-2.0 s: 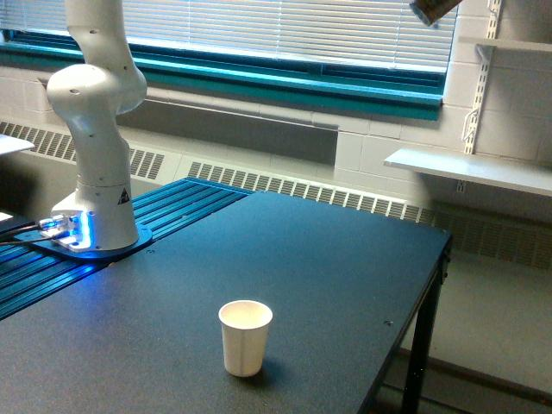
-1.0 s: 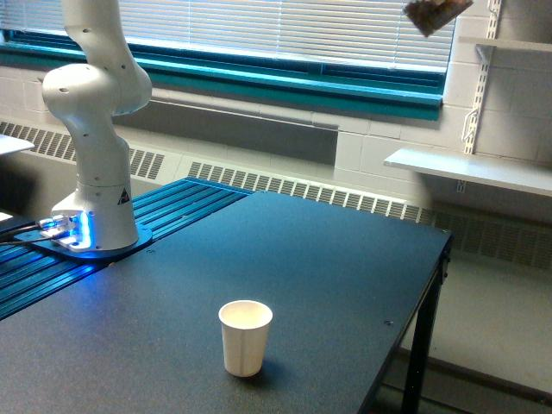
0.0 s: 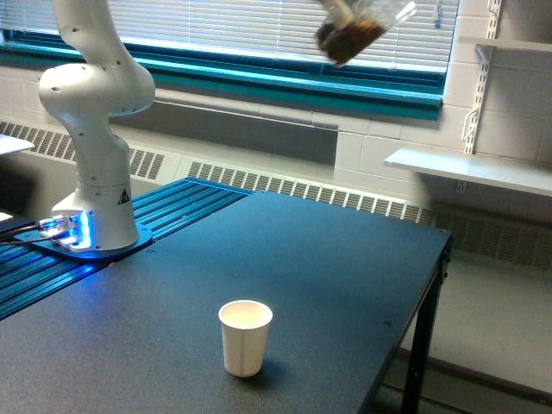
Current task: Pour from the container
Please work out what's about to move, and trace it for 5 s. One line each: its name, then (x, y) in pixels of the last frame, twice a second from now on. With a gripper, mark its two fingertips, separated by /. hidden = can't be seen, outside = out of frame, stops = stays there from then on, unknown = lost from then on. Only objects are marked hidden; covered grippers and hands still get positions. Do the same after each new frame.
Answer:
clear plastic cup: (363, 28) (314, 75) (271, 121) (248, 160) (226, 199) (216, 224) (215, 239) (214, 250) (212, 258) (213, 264) (215, 267)
brown almonds: (348, 41) (299, 90) (257, 136) (238, 172) (219, 207) (211, 230) (210, 245) (209, 255) (207, 262) (208, 270) (211, 275)
gripper: (361, 25)/(363, 26) (306, 75)/(309, 75) (262, 130)/(266, 129) (227, 183)/(231, 182) (212, 214)/(216, 213) (209, 228)/(213, 227) (208, 242)/(212, 241) (206, 250)/(211, 248) (206, 256)/(210, 255) (205, 263)/(209, 262) (207, 266)/(211, 265)

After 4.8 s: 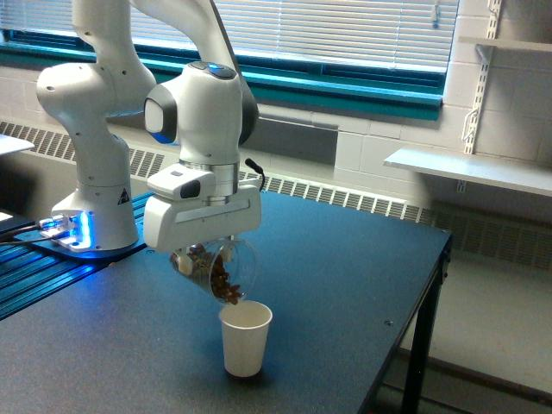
brown almonds: (210, 274) (214, 275) (215, 277) (214, 277) (212, 279) (212, 280) (211, 282) (211, 284) (210, 287) (211, 291) (216, 299)

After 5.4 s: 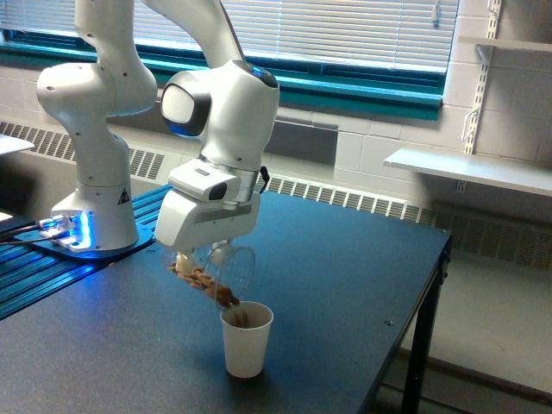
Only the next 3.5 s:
clear plastic cup: (210, 271) (208, 270) (206, 269) (205, 268) (206, 266) (203, 265) (200, 264) (204, 265)
brown almonds: (223, 307) (229, 318) (236, 328) (242, 339) (245, 345) stops
gripper: (201, 266)/(205, 265) (201, 266)/(204, 265) (199, 264)/(201, 263) stops

